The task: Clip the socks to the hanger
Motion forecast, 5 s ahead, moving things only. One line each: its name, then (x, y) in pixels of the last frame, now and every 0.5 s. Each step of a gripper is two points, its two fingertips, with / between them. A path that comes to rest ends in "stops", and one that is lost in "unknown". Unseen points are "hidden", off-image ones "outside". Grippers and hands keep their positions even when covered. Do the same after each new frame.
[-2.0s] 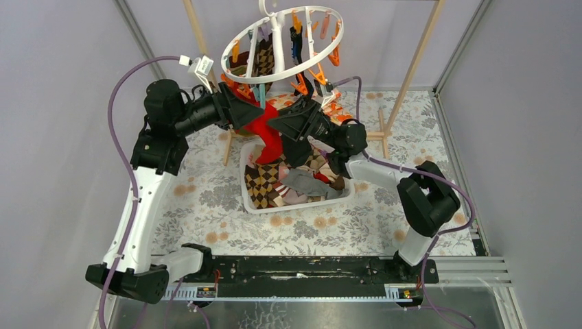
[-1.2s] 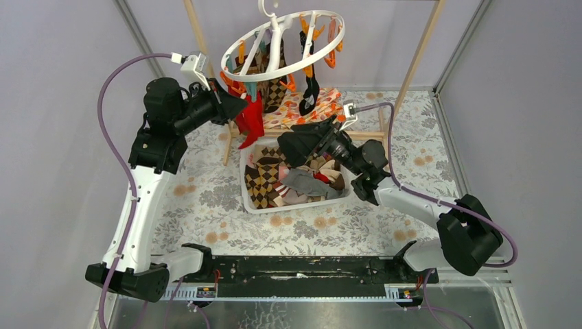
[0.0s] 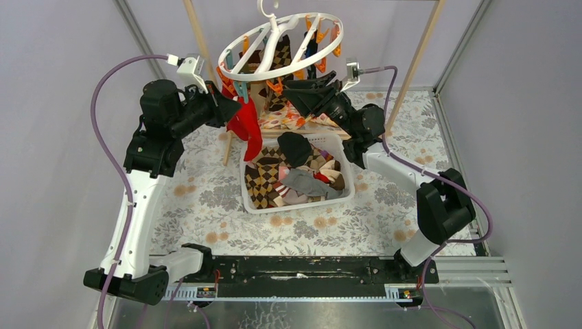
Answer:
red sock: (246, 123) (247, 120) (248, 114) (237, 112) (238, 111) (239, 111) (237, 108) (236, 103) stops
robot's left gripper: (240, 104)/(241, 104) (239, 104)/(240, 104) (228, 101)/(245, 103) (229, 94)/(250, 96) (241, 92)/(260, 92) (245, 86)/(260, 86) (249, 84)/(256, 83) (249, 82)/(250, 82) stops
robot's right gripper: (283, 90)/(286, 82) (274, 93)/(276, 88) (273, 91)/(274, 89) (258, 100)/(260, 98) (249, 101)/(252, 99) (247, 101)/(250, 99) (246, 101)/(249, 99) (262, 135)/(283, 125) (298, 154)/(317, 151) (298, 152)/(312, 151) (294, 168)/(306, 165)

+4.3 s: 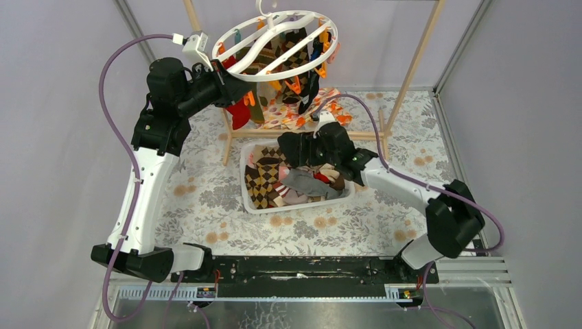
grey sock: (308, 185) (308, 185) (308, 185) (308, 186) (308, 186) (308, 186) (303, 182) (295, 177) (292, 180) stops
robot's right gripper: (294, 155)/(310, 152) (295, 158)/(308, 155) (293, 175)/(302, 173) (288, 177)/(296, 174) (286, 175)/(293, 171) (285, 177)/(289, 174) (281, 167)/(282, 166) (280, 160)/(281, 158) (281, 178)/(288, 172) (266, 173)/(272, 166) (258, 170)/(263, 163)

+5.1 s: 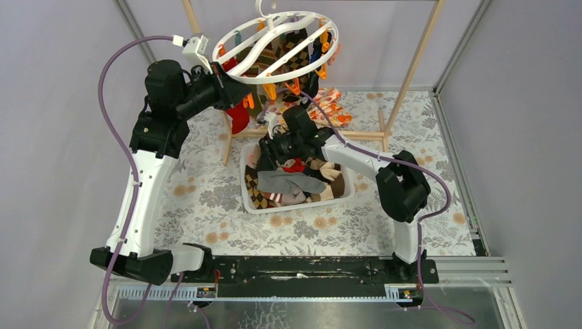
red sock: (237, 101) (237, 101) (237, 101) (239, 105) (241, 107) (242, 107) (241, 107) (241, 107) (241, 107) (243, 109) (246, 112)
grey sock: (290, 182) (291, 183) (288, 182) (279, 167) (272, 153) (269, 142) (267, 137) (268, 132) (269, 129) (275, 125) (282, 121)
robot's left gripper: (249, 87)/(251, 87) (249, 87)/(251, 88) (250, 88)/(251, 88) (253, 90)/(255, 90) (260, 94)/(261, 94) (261, 93)/(262, 93) (262, 94)/(263, 94) (262, 94)/(263, 94) (261, 95)/(264, 95) (258, 96)/(263, 97) (257, 99)/(257, 99)
robot's right gripper: (256, 170)/(261, 163) (261, 175)/(263, 172) (262, 171)/(262, 171) (270, 148)/(270, 148) (269, 131)/(269, 131) (268, 116)/(268, 116) (268, 111)/(268, 111) (269, 106)/(269, 106) (268, 103)/(268, 103) (268, 103)/(265, 100) (279, 109)/(277, 104)

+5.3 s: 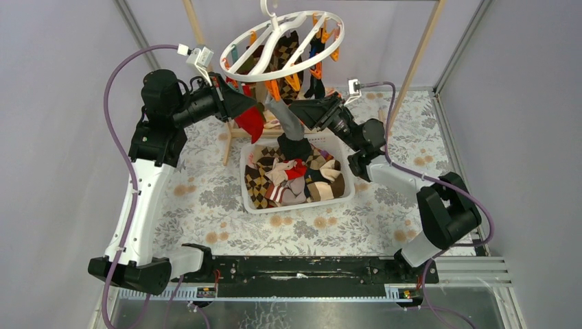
white round clip hanger: (282, 49) (280, 49) (279, 50) (276, 51) (274, 51) (275, 51) (276, 51) (275, 50) (273, 50) stops
red sock: (247, 114) (244, 111) (244, 108) (233, 102) (232, 100) (235, 102) (235, 102) (230, 99) (225, 92) (225, 82) (222, 88)
grey sock: (286, 119) (274, 112) (268, 115) (252, 116) (249, 118) (253, 118) (254, 118) (247, 115) (237, 107) (229, 105) (230, 110)
robot's left gripper: (256, 100)/(256, 100) (256, 101)/(256, 101) (255, 102)/(255, 102) (250, 101)/(251, 102) (237, 94)/(244, 95) (254, 94)/(259, 94) (264, 94)/(268, 95) (249, 85)/(254, 85) (224, 76)/(230, 75) (191, 109)/(216, 109) (189, 150)/(210, 146)
robot's right gripper: (290, 104)/(294, 100) (291, 84)/(296, 78) (277, 93)/(281, 86) (263, 97)/(264, 96) (256, 100)/(258, 99) (263, 130)/(277, 120) (281, 138)/(293, 130) (294, 141)/(305, 134) (305, 152)/(320, 143) (327, 153)/(350, 149) (358, 148)/(384, 153)

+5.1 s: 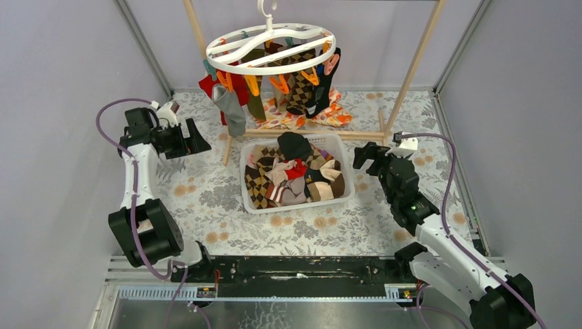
robot's left gripper: (190, 151)/(210, 146) (187, 134)/(208, 133) (186, 126)/(208, 126) (185, 121)/(207, 122) (183, 114)/(205, 115) (217, 100)/(232, 104) (234, 81)/(246, 80) (241, 79)/(251, 78) stops
robot's right gripper: (356, 148)/(381, 152) (285, 108)/(301, 95) (247, 105)/(263, 87) (246, 93)/(266, 78) (247, 86)/(255, 80) (245, 87)/(249, 83) (244, 90)/(247, 86) (243, 90)/(247, 87) (240, 107)/(261, 89) (271, 158)/(290, 143) (284, 190)/(296, 180)

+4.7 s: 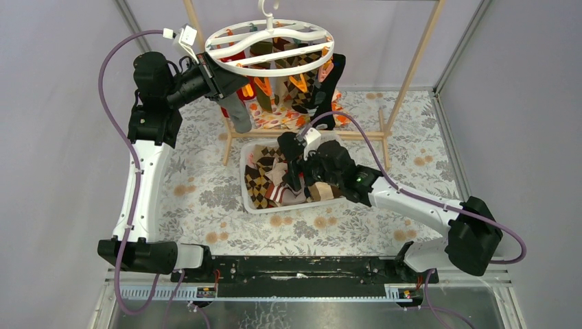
red sock: (232, 86) (231, 86) (232, 86) (232, 86) (233, 86) (235, 85) (236, 85) (236, 85) (233, 90) (226, 89) (221, 77)
taupe sock with red striped cuff: (286, 192) (287, 193) (287, 194) (286, 184) (291, 166) (275, 138) (271, 135) (268, 133) (260, 130) (252, 124) (257, 120)
robot's left gripper: (245, 78)/(247, 77) (244, 78)/(247, 78) (244, 78)/(247, 78) (244, 78)/(247, 78) (246, 81)/(248, 81) (248, 84)/(250, 83) (249, 84)/(251, 83) (249, 84)/(251, 84) (245, 85)/(254, 84) (210, 100)/(227, 98) (192, 167)/(212, 164)
robot's right gripper: (283, 178)/(299, 167) (271, 190)/(281, 180) (277, 196)/(281, 192) (276, 181)/(276, 181) (283, 146)/(283, 146) (267, 115)/(267, 115) (261, 108)/(261, 108) (257, 104)/(257, 104) (254, 105)/(257, 102) (278, 130)/(296, 119) (375, 158)/(401, 166)

